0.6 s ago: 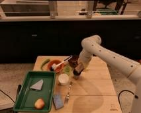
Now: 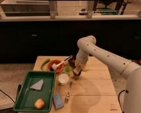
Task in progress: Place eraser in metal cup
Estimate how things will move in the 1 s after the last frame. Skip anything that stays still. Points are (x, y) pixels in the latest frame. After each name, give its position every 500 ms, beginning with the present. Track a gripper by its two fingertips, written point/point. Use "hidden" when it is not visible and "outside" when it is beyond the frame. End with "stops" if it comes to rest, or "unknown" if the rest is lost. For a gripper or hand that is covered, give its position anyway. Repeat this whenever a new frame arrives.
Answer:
wooden eraser: (78, 71) (77, 73) (76, 73)
robot gripper: (75, 69)/(80, 72) (73, 71)/(79, 73) (72, 72)/(78, 73)

